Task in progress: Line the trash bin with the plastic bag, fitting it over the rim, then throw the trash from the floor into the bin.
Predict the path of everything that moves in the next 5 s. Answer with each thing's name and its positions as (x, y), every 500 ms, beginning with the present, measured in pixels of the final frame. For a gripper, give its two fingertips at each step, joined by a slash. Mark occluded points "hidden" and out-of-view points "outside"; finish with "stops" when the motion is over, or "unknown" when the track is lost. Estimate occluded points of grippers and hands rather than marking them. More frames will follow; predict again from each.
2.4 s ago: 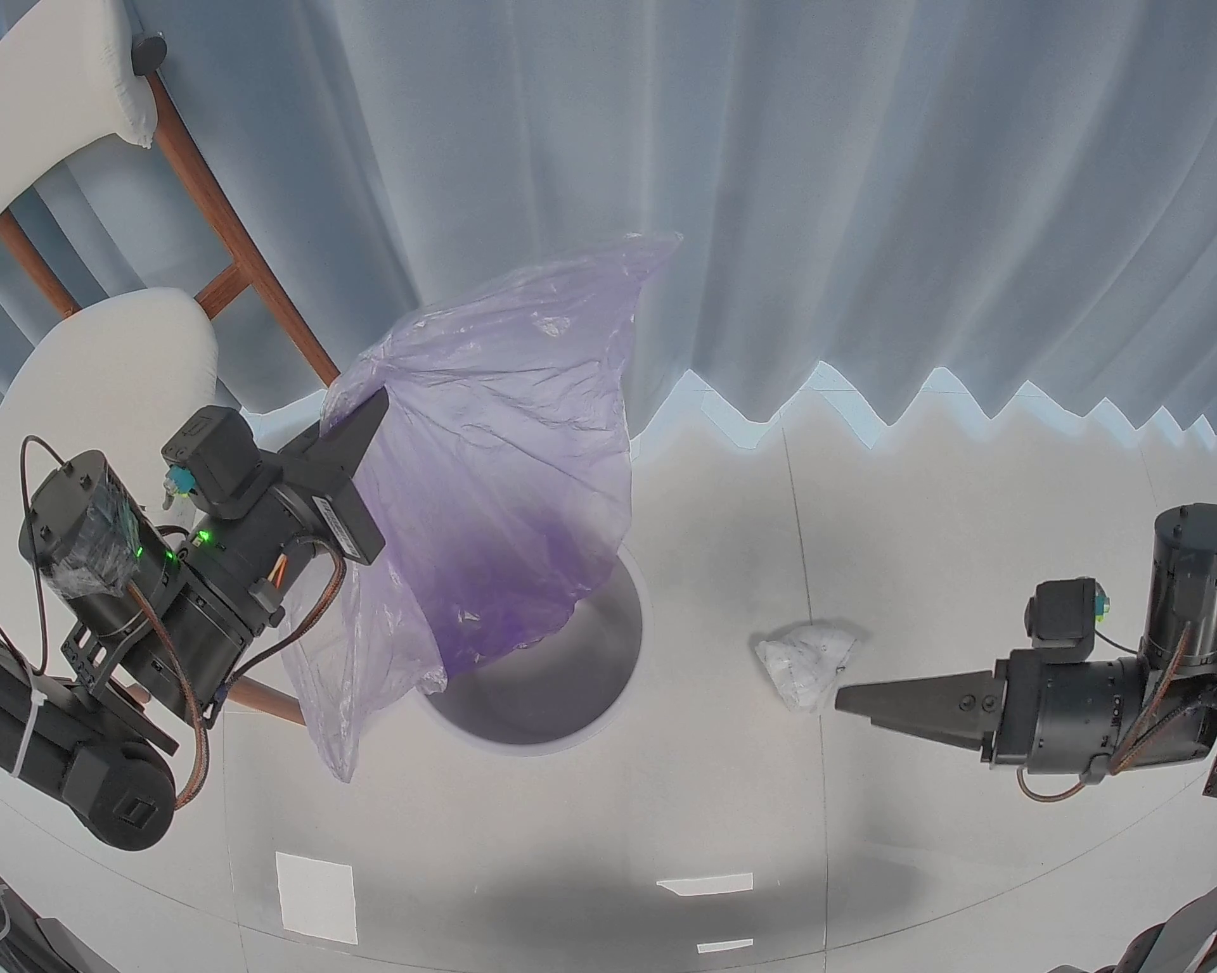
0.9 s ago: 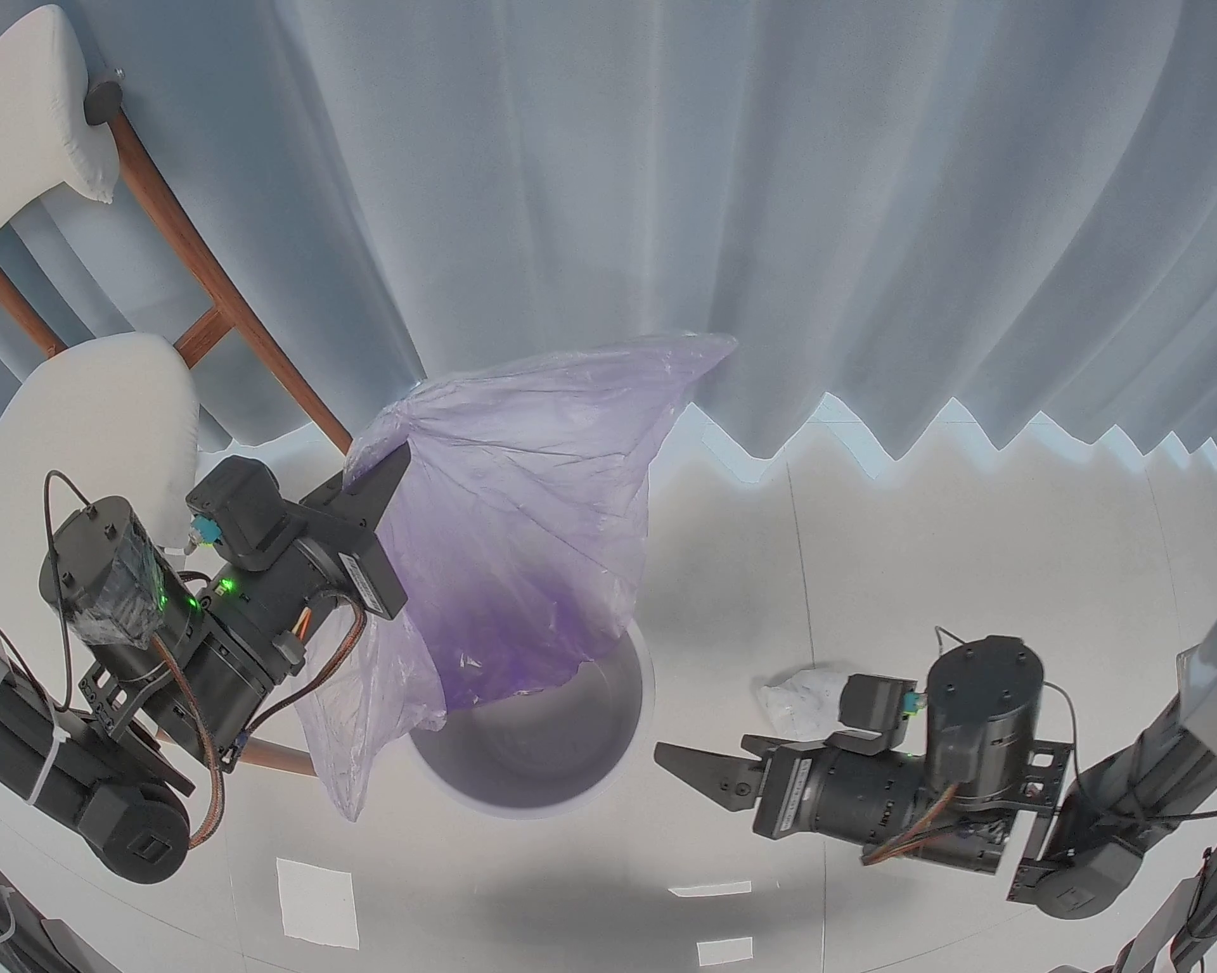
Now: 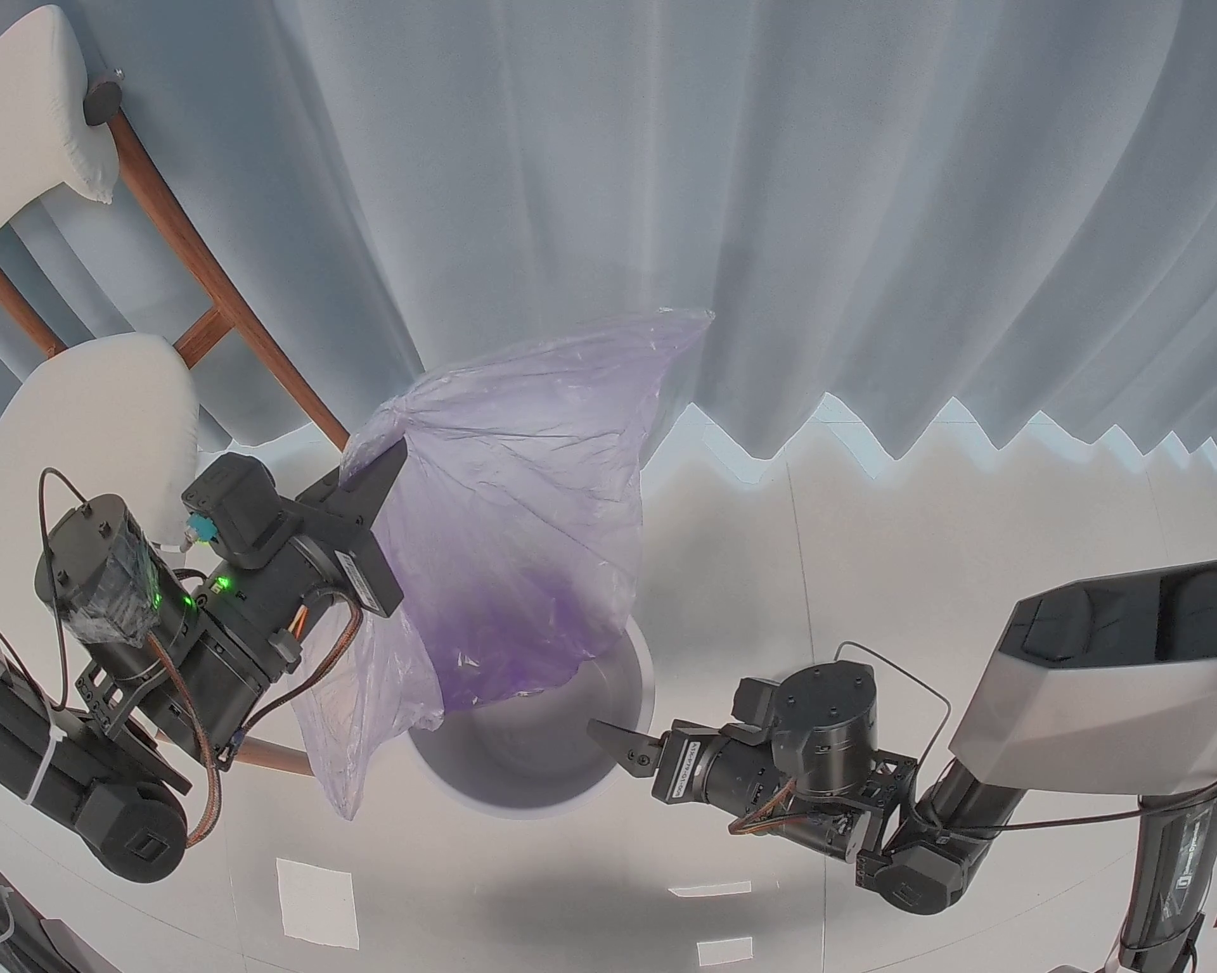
purple plastic bag: (502, 540) (508, 549) (540, 604) (660, 633) (689, 669) (709, 695) (687, 684) (666, 673) (672, 671) (685, 672) (697, 673)
round lavender trash bin: (530, 696) (530, 696) (563, 728) (645, 701) (658, 707) (669, 711) stops
robot's left gripper: (392, 443)/(398, 444) (399, 453)/(404, 454) (473, 508)/(480, 510) (612, 641)/(619, 645) (642, 699)/(649, 703) (632, 693)/(638, 697) (607, 671)/(614, 674) (567, 671)/(573, 676) (594, 699)/(601, 704) (607, 708)/(613, 713) (604, 698)/(610, 703)
robot's right gripper: (597, 728)/(678, 730) (584, 732)/(641, 732) (673, 739)/(685, 739) (757, 719)/(767, 719) (741, 759)/(803, 774) (812, 754)/(873, 752) (855, 691)/(913, 698) (844, 606)/(898, 642) (790, 608)/(864, 645) (777, 540)/(856, 589) (783, 603)/(865, 638)

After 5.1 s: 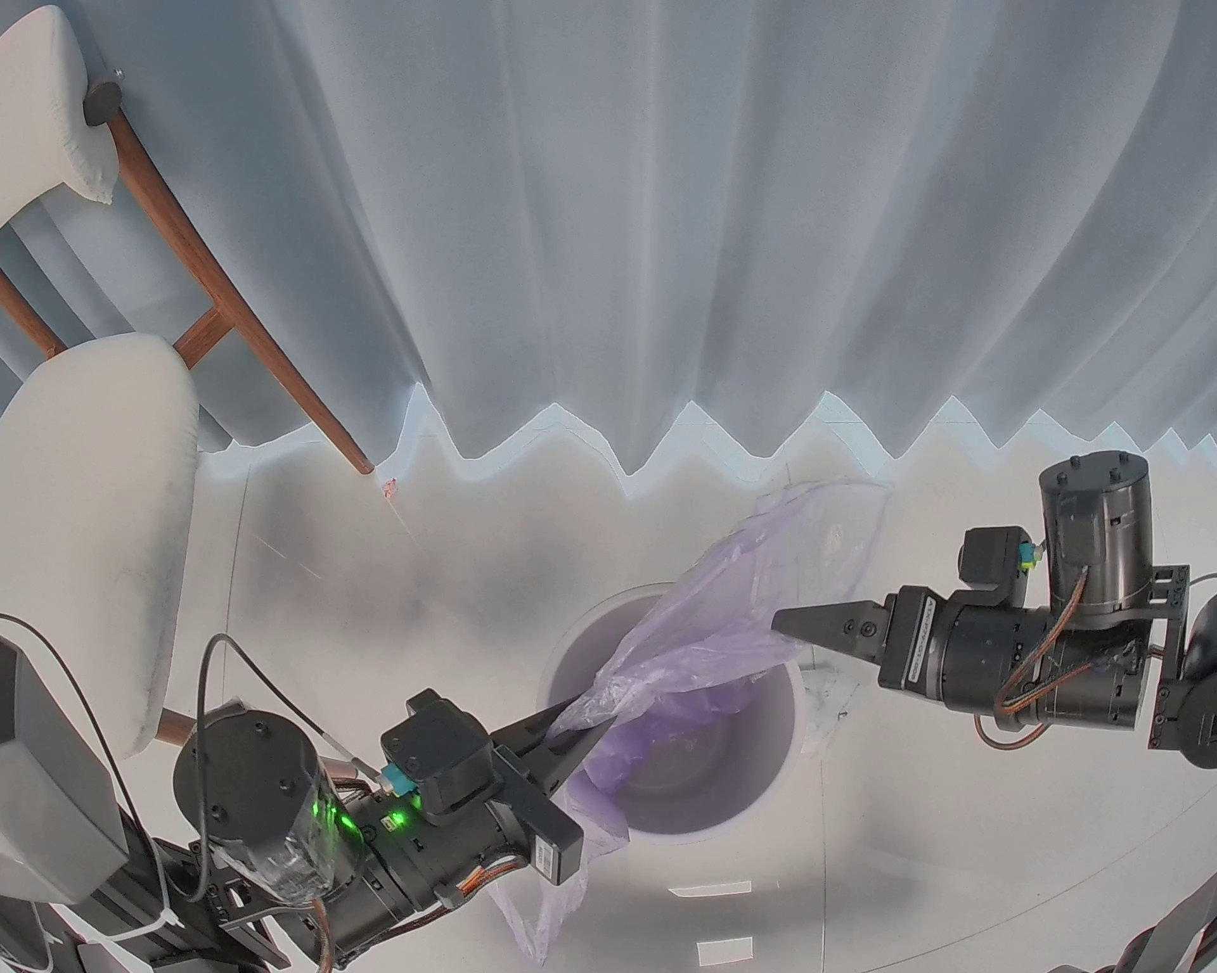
purple plastic bag: (700, 673) (707, 690) (723, 711) (700, 722) (705, 714) (710, 714) (702, 707) (697, 701) (692, 695) (692, 689) (703, 685)
robot's left gripper: (605, 696)/(611, 701) (613, 713)/(619, 718) (593, 730)/(599, 735) (571, 661)/(680, 738) (495, 626)/(618, 717) (460, 732)/(567, 817) (422, 721)/(525, 788) (381, 672)/(486, 737) (354, 653)/(455, 713) (408, 637)/(506, 686) (513, 592)/(518, 595)
robot's right gripper: (783, 626)/(865, 657) (782, 662)/(811, 674) (801, 727)/(804, 728) (794, 743)/(798, 744) (818, 708)/(821, 710) (831, 687)/(834, 689) (844, 677)/(847, 679) (844, 681)/(846, 682) (845, 677)/(847, 678) (854, 667)/(856, 669) (857, 669)/(859, 670)

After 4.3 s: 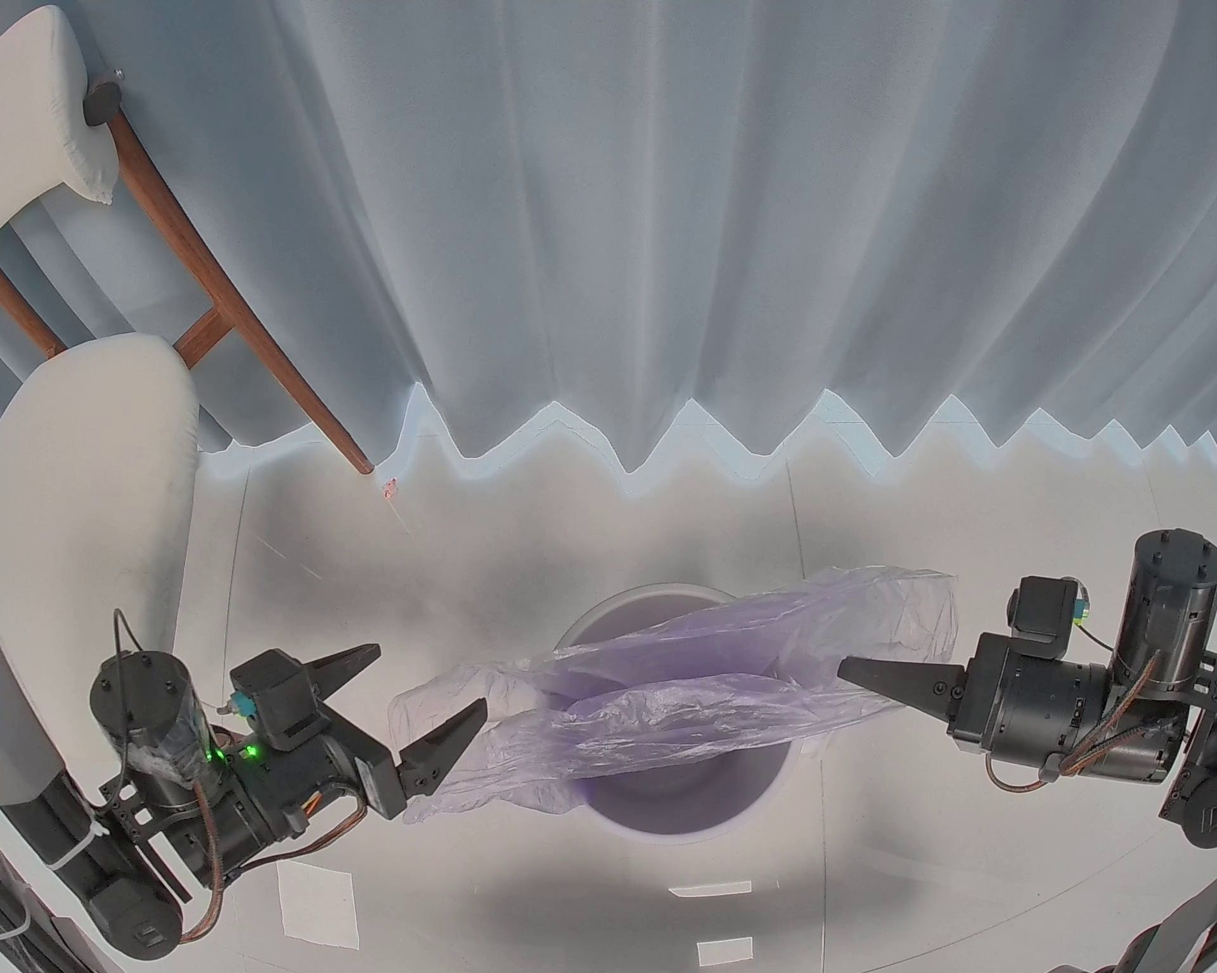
purple plastic bag: (688, 692) (698, 685) (712, 686) (691, 700) (682, 705) (668, 708) (658, 715) (659, 726) (669, 679) (676, 629) (674, 621)
robot's left gripper: (378, 649)/(479, 704) (474, 643)/(485, 648) (569, 549)/(574, 553) (553, 553)/(559, 557) (583, 502)/(589, 505) (589, 542)/(594, 544) (589, 580)/(594, 581) (584, 598)/(588, 599) (551, 541)/(555, 541) (535, 525)/(539, 524) (511, 545)/(514, 544)
robot's right gripper: (848, 674)/(850, 676) (859, 658)/(861, 660) (847, 687)/(850, 688) (802, 744)/(805, 744) (787, 777)/(790, 776) (771, 761)/(775, 760) (747, 741)/(751, 741) (753, 789)/(757, 788) (785, 711)/(789, 712) (787, 606)/(790, 608) (808, 570)/(811, 573)

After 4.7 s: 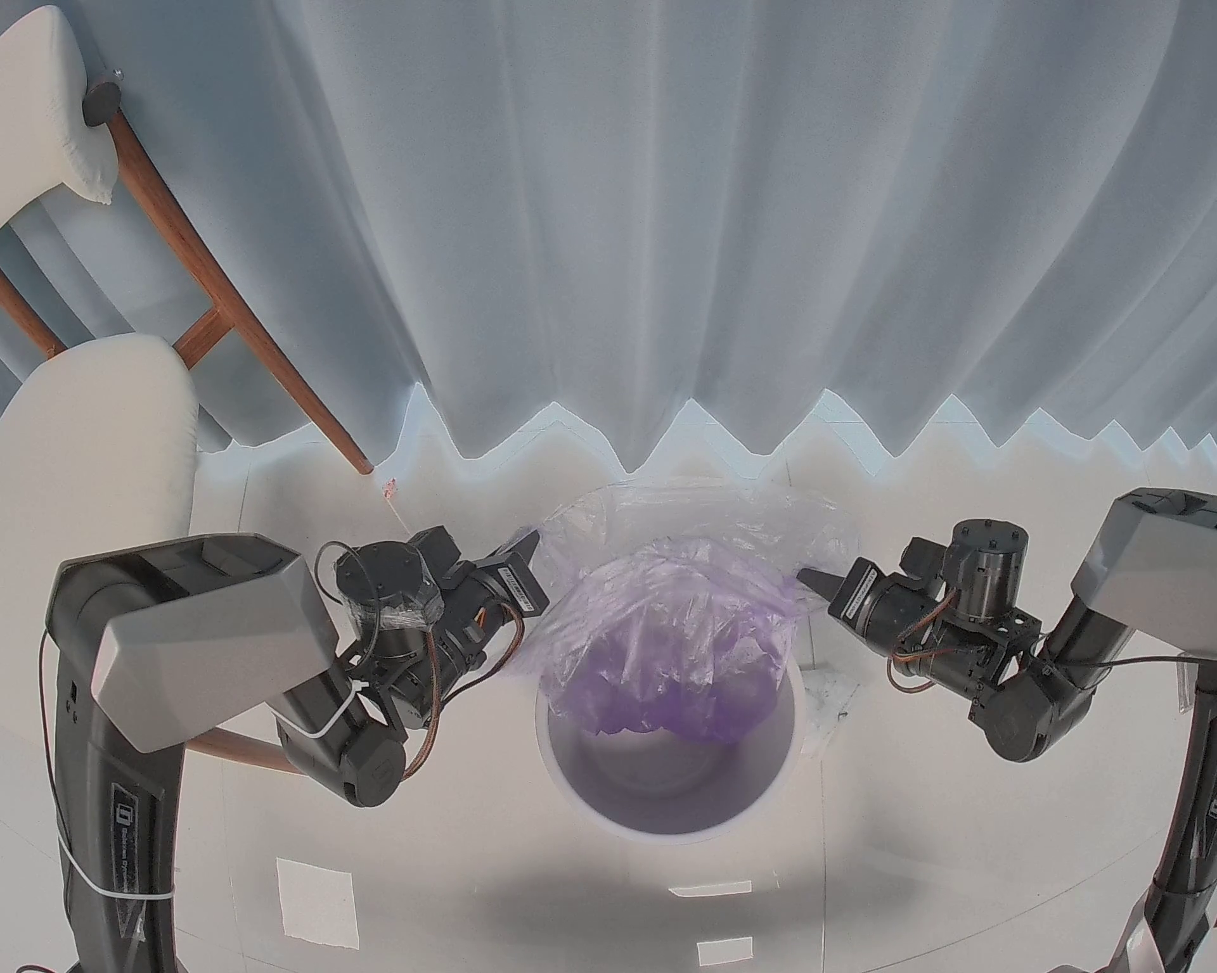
purple plastic bag: (675, 618) (674, 623) (673, 629) (670, 655) (667, 681) (673, 684) (673, 686) (669, 692) (668, 693) (666, 695) (678, 734)
round lavender trash bin: (669, 711) (669, 711) (669, 711) (666, 721) (663, 731) (660, 741) stops
robot's left gripper: (528, 532)/(532, 531) (507, 555)/(511, 554) (500, 590)/(503, 589) (488, 661)/(491, 661) (463, 679)/(467, 678) (463, 673)/(467, 673) (475, 682)/(479, 681) (482, 695)/(486, 695) (490, 697)/(494, 697) (491, 704)/(495, 704) (475, 702)/(479, 702)
robot's right gripper: (804, 578)/(807, 581) (805, 572)/(807, 575) (823, 610)/(825, 612) (848, 675)/(851, 677) (865, 697)/(867, 699) (823, 717)/(851, 758) (722, 718)/(748, 768) (628, 665)/(677, 733) (649, 621)/(660, 641) (696, 698)/(699, 703) (751, 883)/(755, 885)

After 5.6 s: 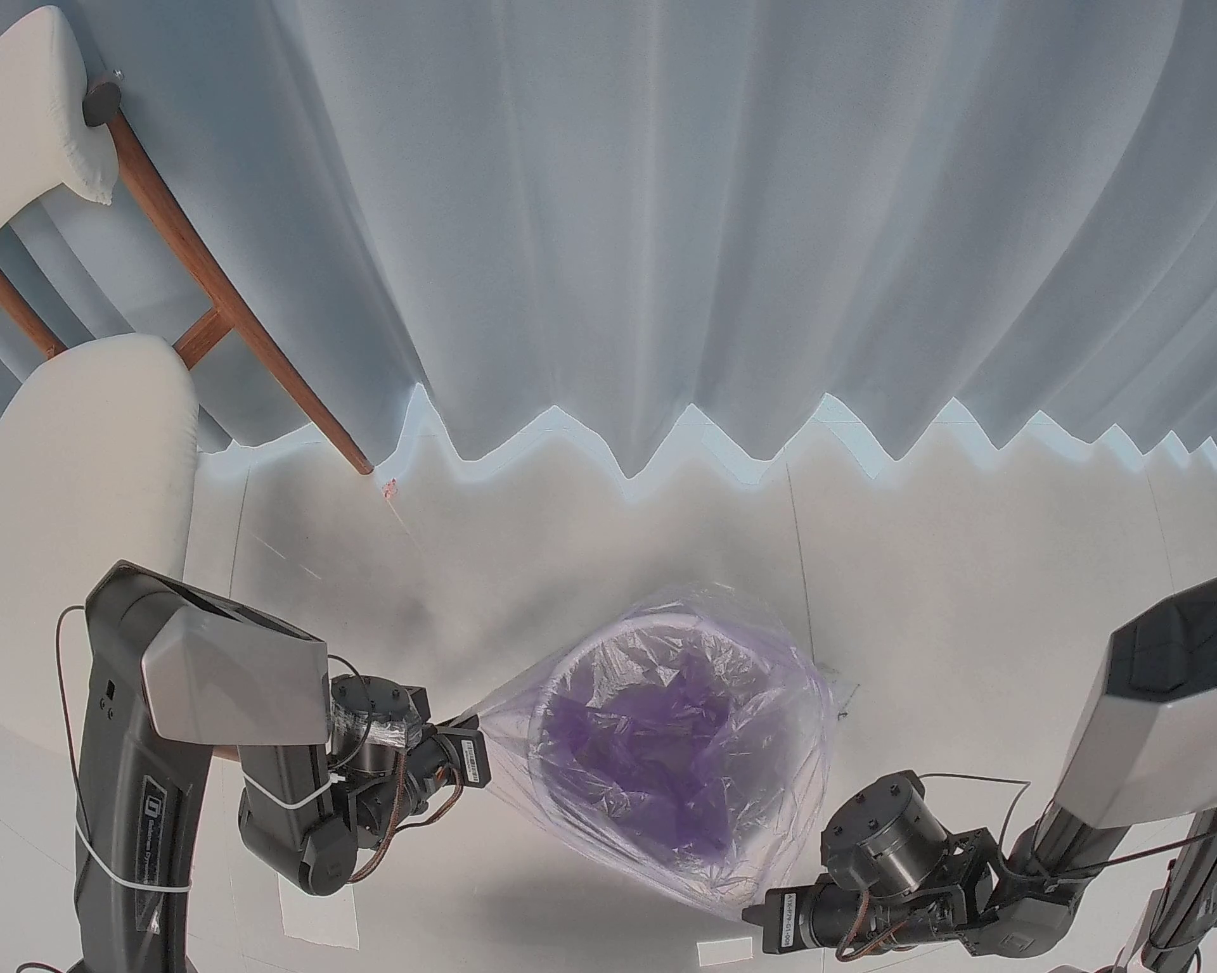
purple plastic bag: (669, 747) (668, 748) (670, 739) (670, 734) (668, 734) (664, 735) (664, 735) (666, 733) (670, 728) (675, 722) (676, 717)
robot's left gripper: (468, 718)/(472, 718) (462, 724)/(466, 724) (470, 710)/(474, 710) (417, 712)/(494, 719) (396, 664)/(486, 669) (352, 562)/(452, 564) (321, 337)/(418, 314) (283, 212)/(373, 173) (271, 207)/(360, 167) (286, 227)/(379, 194) (298, 240)/(393, 210)
robot's right gripper: (751, 918)/(757, 917) (766, 914)/(771, 913) (808, 896)/(813, 895) (771, 917)/(858, 905) (761, 904)/(840, 893) (772, 808)/(857, 778) (769, 699)/(870, 653) (730, 691)/(832, 651) (762, 676)/(767, 675) (780, 625)/(785, 625) (815, 595)/(819, 595)

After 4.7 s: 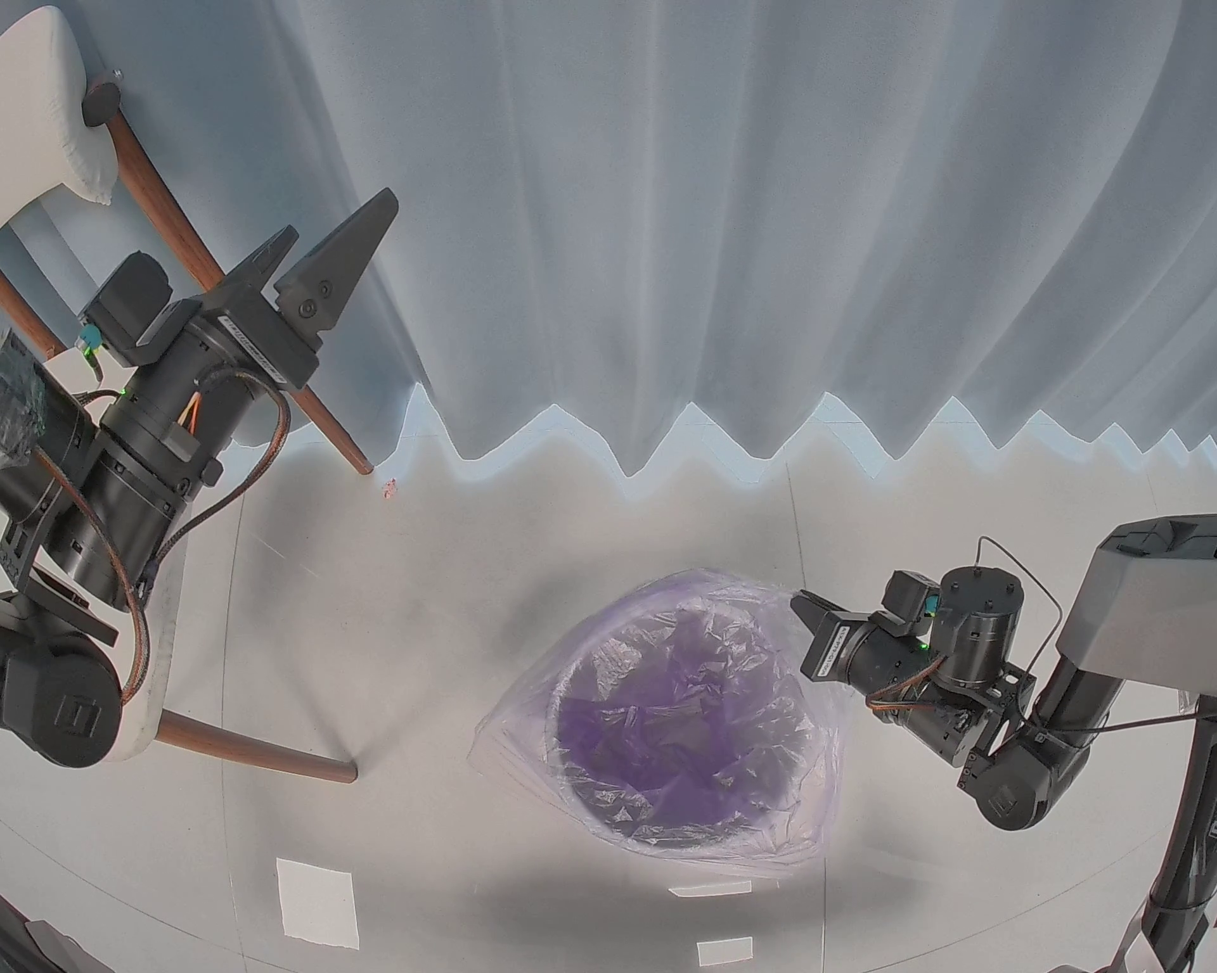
robot's left gripper: (288, 232)/(382, 200) (307, 248)/(404, 220) (314, 251)/(411, 225) (318, 252)/(416, 226) (317, 239)/(414, 210) (348, 298)/(448, 283) (447, 485)/(546, 557) (525, 477)/(610, 567) (544, 562)/(620, 668) (546, 581)/(618, 674) (555, 584)/(622, 667)
robot's right gripper: (798, 602)/(802, 603) (813, 593)/(816, 593) (812, 593)/(815, 594) (824, 595)/(827, 596) (806, 596)/(846, 622) (865, 547)/(894, 603) (929, 519)/(949, 577) (946, 488)/(958, 547) (959, 470)/(965, 531) (964, 466)/(969, 527) (956, 485)/(962, 543)

